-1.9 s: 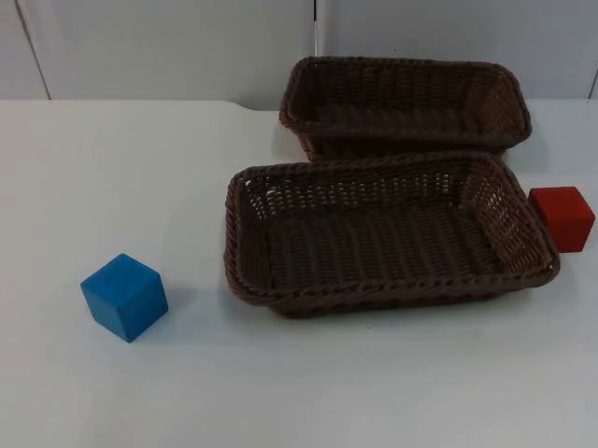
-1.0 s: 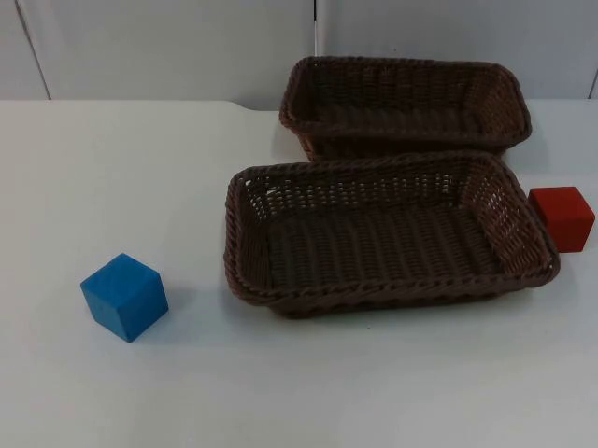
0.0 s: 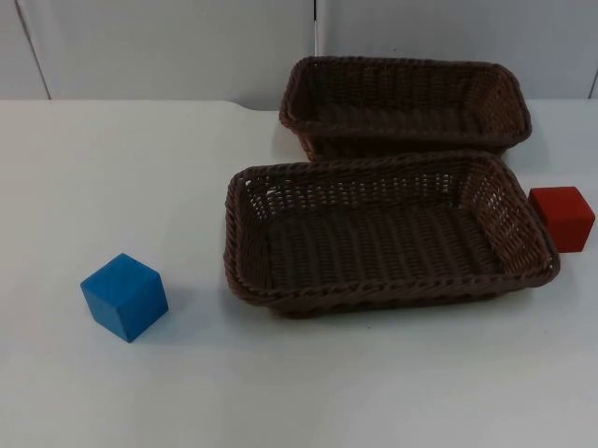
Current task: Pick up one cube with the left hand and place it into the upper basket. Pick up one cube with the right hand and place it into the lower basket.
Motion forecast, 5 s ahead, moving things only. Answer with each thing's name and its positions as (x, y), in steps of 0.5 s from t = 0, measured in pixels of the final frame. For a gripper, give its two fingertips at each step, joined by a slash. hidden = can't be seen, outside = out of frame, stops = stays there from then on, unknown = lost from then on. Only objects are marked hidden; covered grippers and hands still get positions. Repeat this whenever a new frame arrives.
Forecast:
blue cube: (124, 297) (124, 297) (124, 297) (124, 297) (124, 297) (124, 297) (124, 297) (124, 297) (124, 297) (123, 297) (113, 245)
robot's left gripper: outside outside outside outside/(39, 116) (28, 135)/(112, 155) (95, 205)/(167, 236) (92, 242)/(162, 272) (89, 287)/(159, 316) (93, 291)/(162, 320) (107, 300)/(145, 315) (92, 237)/(135, 251)

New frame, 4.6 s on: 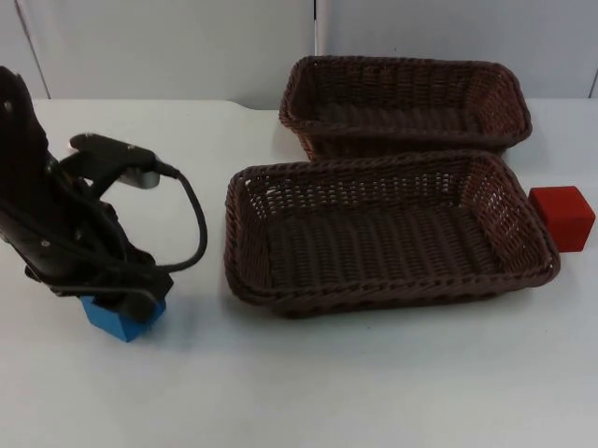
blue cube: (122, 297) (110, 232) (98, 167) (94, 122) (112, 92) (161, 55) (231, 52) (289, 59) (340, 71) (357, 98) (366, 112)
robot's left gripper: (104, 296)/(143, 311) (87, 213)/(131, 225) (63, 132)/(113, 145) (61, 127)/(111, 140) (78, 95)/(129, 101) (149, 56)/(195, 59) (209, 58)/(250, 59) (282, 47)/(320, 49) (327, 74)/(361, 73) (338, 100)/(370, 102) (348, 102)/(380, 106)

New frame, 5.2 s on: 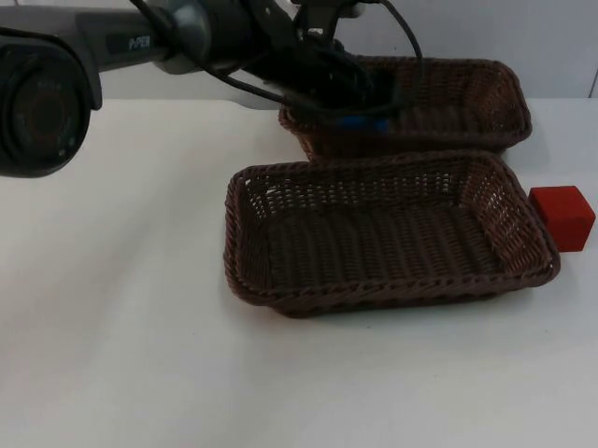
robot's left gripper: (342, 100)/(389, 105) (350, 32)/(414, 35) outside outside (304, 5)/(375, 14) (249, 33)/(327, 47) (128, 63)/(214, 65) (78, 75)/(173, 78) (41, 104)/(143, 101) (4, 87)/(114, 83) outside/(64, 107)

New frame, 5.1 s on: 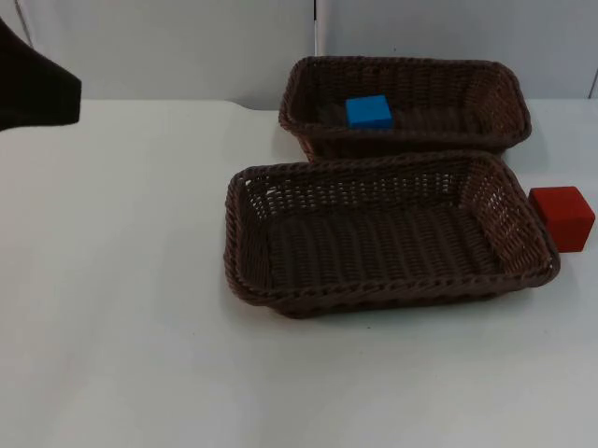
robot's left gripper: outside/(53, 100) outside/(40, 115) outside/(36, 110) stops
robot's right gripper: outside outside outside outside outside outside outside (567, 187)/outside (546, 200)/outside (537, 223)/outside (538, 224)/outside

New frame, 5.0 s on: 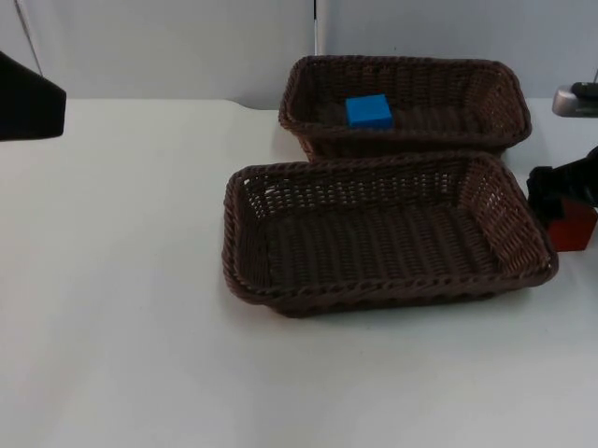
red cube: (565, 218) (577, 217) (596, 118) hidden hidden (516, 87) (498, 87) (465, 132) (440, 190) (428, 226) (423, 236)
robot's right gripper: (538, 224)/outside (551, 222)/(589, 222) (580, 122)/outside outside outside (530, 84)/(573, 76) (454, 101)/(494, 88) (431, 127)/(469, 114) (407, 201)/(442, 189) (400, 237)/(433, 224) (399, 244)/(432, 231)

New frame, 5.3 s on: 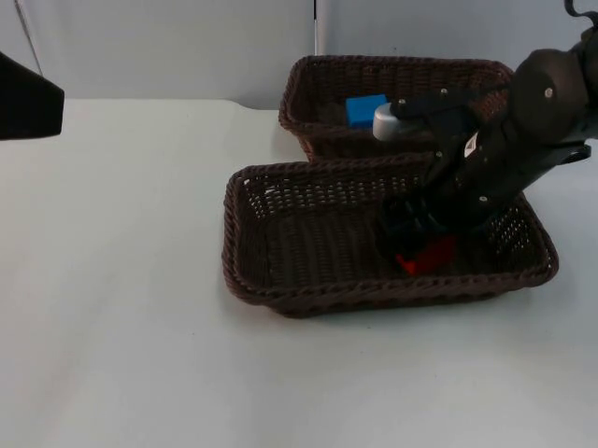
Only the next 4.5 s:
robot's left gripper: outside/(34, 111) outside/(34, 111) outside/(34, 111) outside/(14, 90) outside outside outside outside outside outside
robot's right gripper: (392, 246)/(438, 228) (391, 225)/(439, 207) (400, 127)/(453, 112) (428, 71)/(487, 57) (517, 64)/(582, 47) outside outside outside outside outside

